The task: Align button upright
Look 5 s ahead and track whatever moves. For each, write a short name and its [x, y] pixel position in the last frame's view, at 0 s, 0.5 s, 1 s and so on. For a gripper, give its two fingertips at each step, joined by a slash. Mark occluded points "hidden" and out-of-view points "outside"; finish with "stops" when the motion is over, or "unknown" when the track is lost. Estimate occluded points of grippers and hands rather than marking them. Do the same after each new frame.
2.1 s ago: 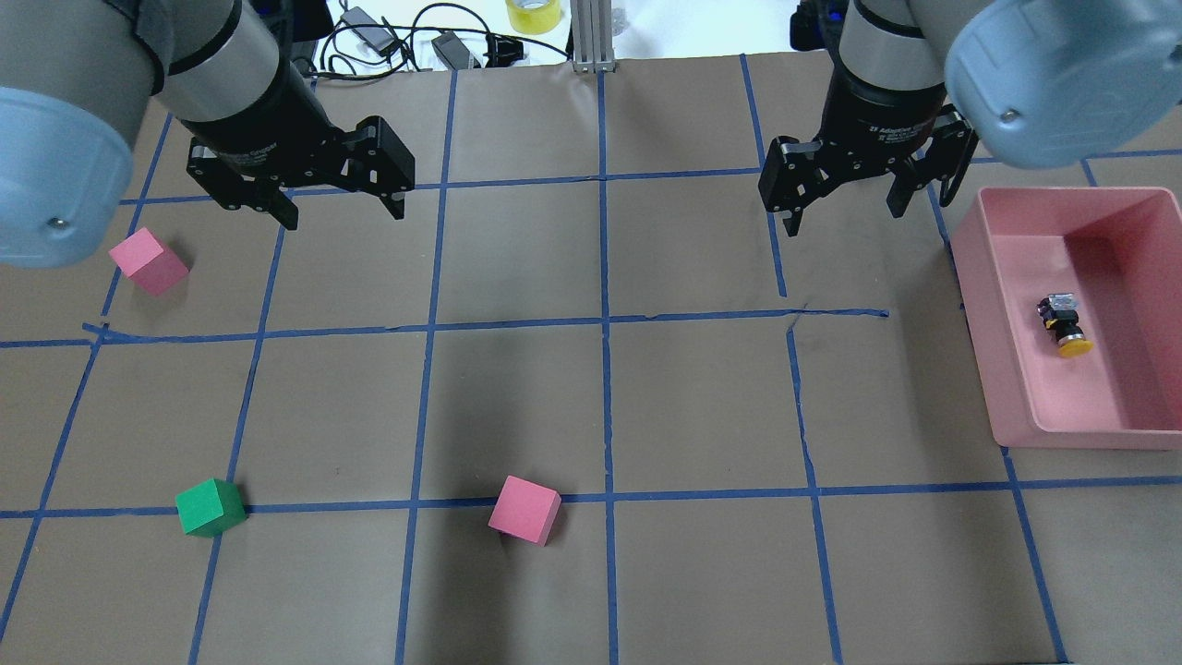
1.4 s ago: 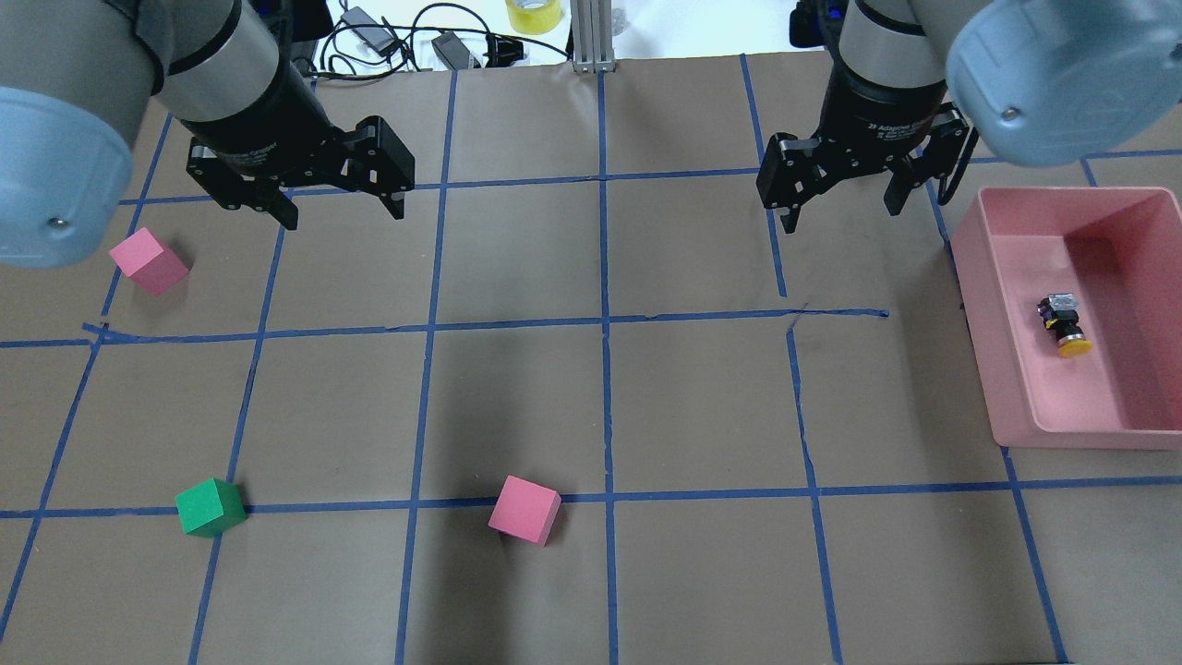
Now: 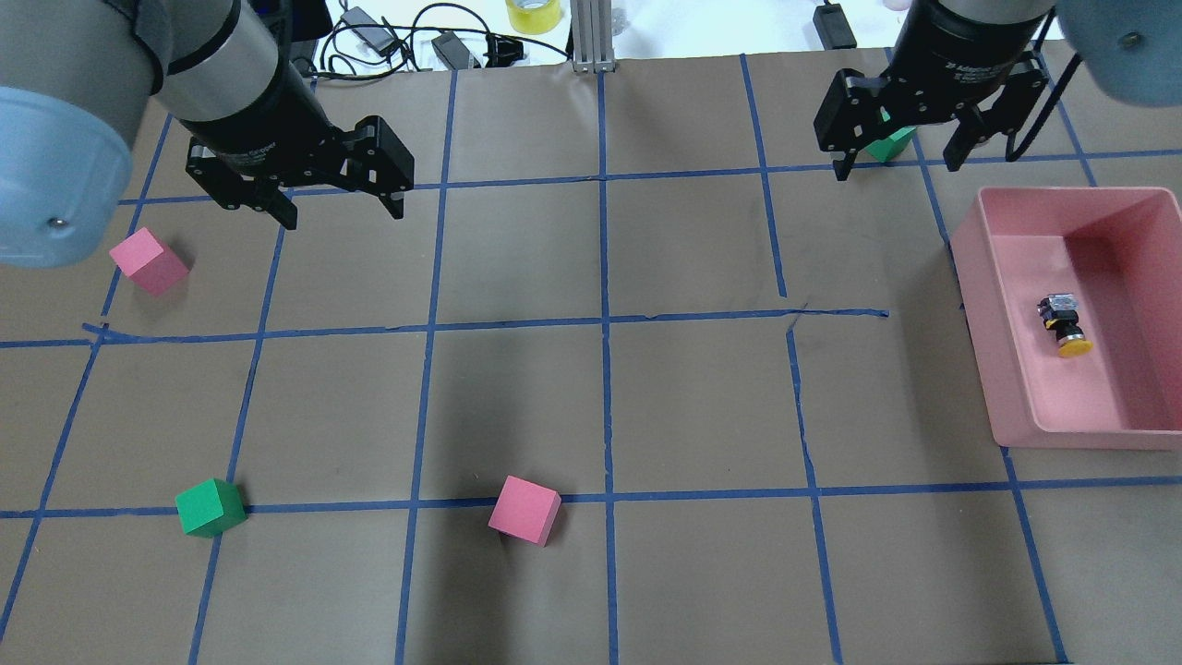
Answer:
yellow-capped black push button: [1064, 325] [1064, 325] [1064, 325] [1064, 325] [1064, 325] [1064, 325] [1064, 325] [1064, 325] [1070, 321] [1092, 305] [1109, 241]
robot's right gripper: [843, 172]/[945, 164] [969, 164]/[1070, 160] [1052, 189]/[1146, 189] [1087, 235]/[1172, 234] [1061, 269]/[1139, 271] [1041, 291]/[1115, 292] [1030, 305]/[1101, 307] [1023, 315]/[1093, 317] [1041, 326]/[1072, 327] [1061, 309]/[1094, 311] [1091, 236]/[1128, 235]

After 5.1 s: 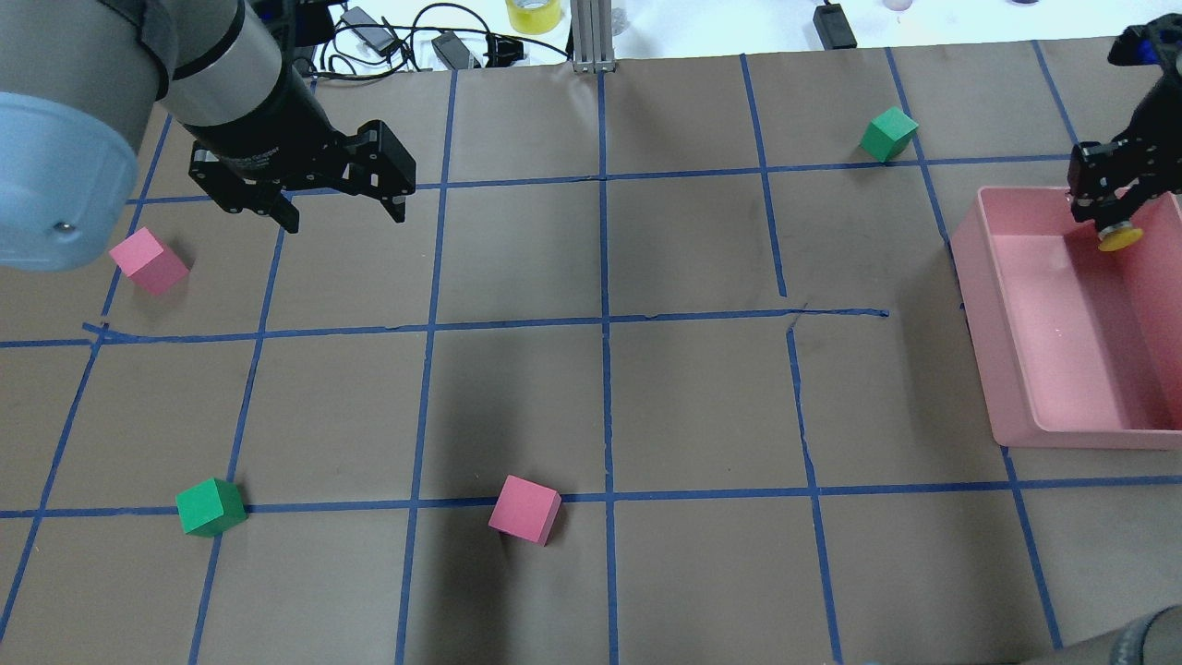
yellow-capped black push button: [1112, 220] [926, 192] [765, 201] [666, 218] [623, 236] [597, 251] stops
robot's left gripper: [300, 224]/[397, 213] [299, 223]/[396, 212] [298, 204]/[396, 192] [311, 211]/[406, 198] [306, 224]/[399, 216] [324, 219]/[411, 211] [338, 234]/[422, 228] [374, 259]/[454, 255] [411, 247]/[486, 244] [450, 232]/[521, 228] [506, 221]/[574, 216]
robot's right gripper: [1080, 215]/[1118, 214] [892, 181]/[927, 181] [740, 198]/[771, 198] [642, 211]/[670, 214] [602, 233]/[629, 236] [582, 246]/[609, 249] [576, 253]/[604, 256] [562, 237]/[624, 244] [654, 213]/[723, 208] [777, 212]/[860, 205] [809, 209]/[905, 202]

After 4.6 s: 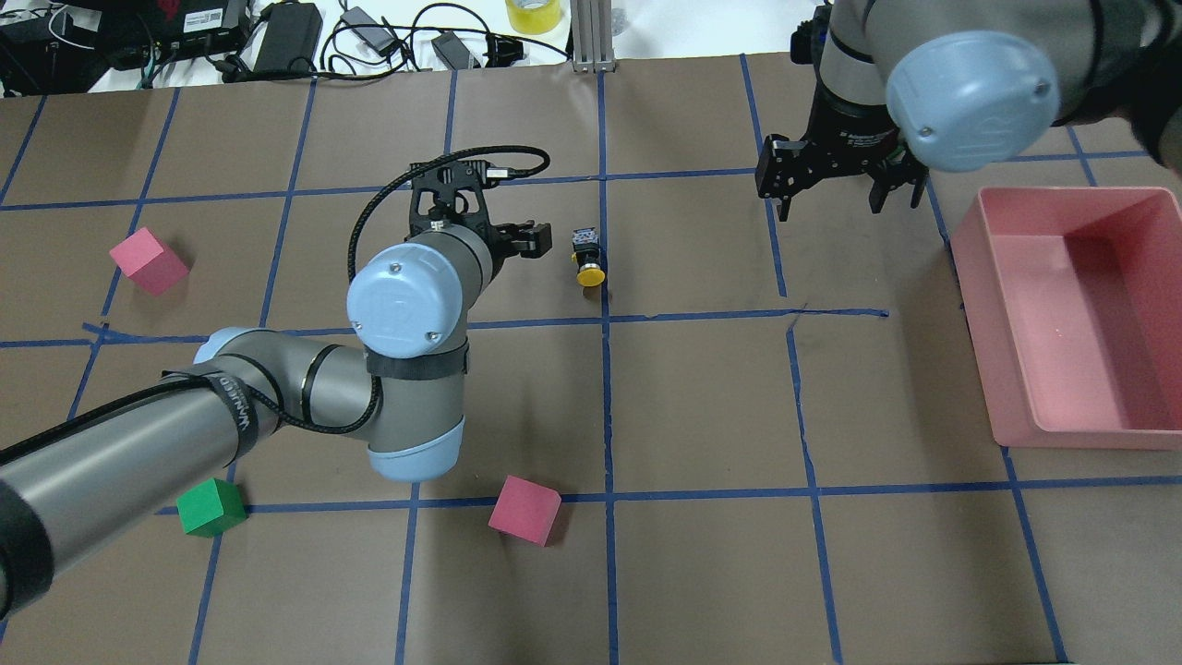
robot's left gripper: [456, 230]/[527, 226] [511, 222]/[578, 216] [536, 227]/[600, 222] [549, 239]/[611, 234] [555, 258]/[615, 254] [558, 265]/[614, 262] [563, 267]/[611, 265] [575, 265]/[601, 263] [580, 228]/[608, 227] [578, 243]/[607, 237] [604, 266]/[626, 245]
robot's right gripper: [783, 213]/[868, 206] [812, 207]/[908, 200] [822, 206]/[920, 198] [825, 212]/[919, 193] [827, 209]/[922, 192] [829, 211]/[926, 196] stops

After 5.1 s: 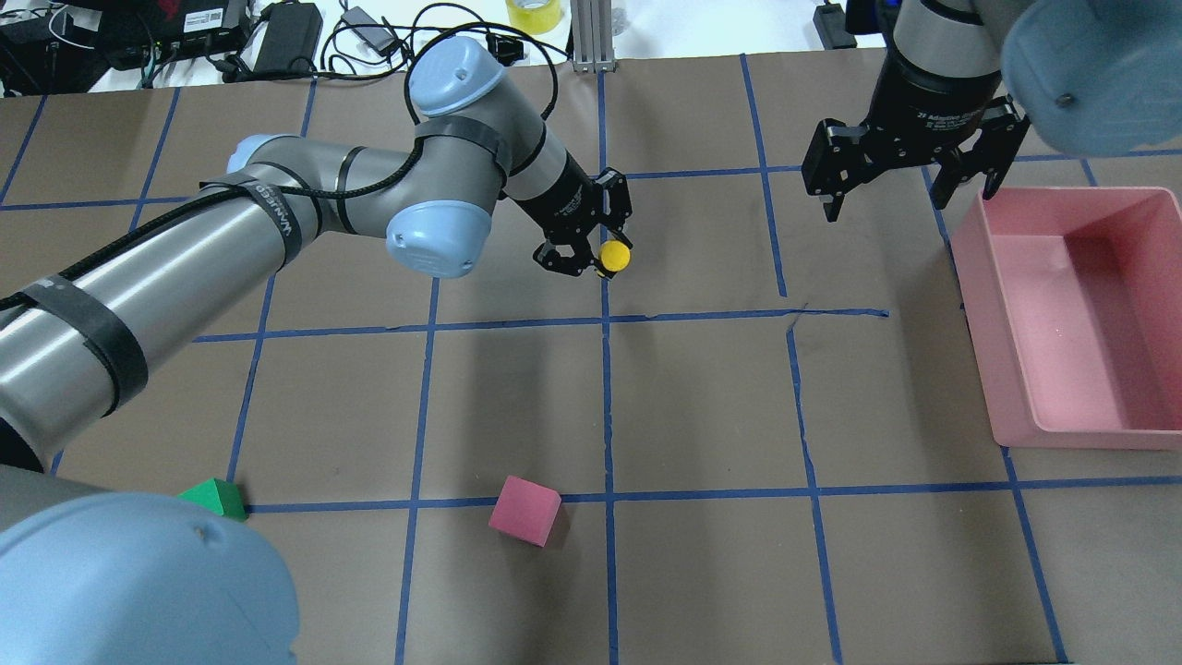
yellow-capped black push button: [611, 257] [610, 290] stops
robot's left gripper: [604, 269]/[623, 246] [603, 299]/[618, 275] [606, 305]/[620, 281] [594, 306]/[619, 265] [555, 275]/[595, 217] [495, 252]/[557, 192] [408, 221]/[498, 211] [341, 194]/[433, 214] [324, 191]/[418, 214] stops

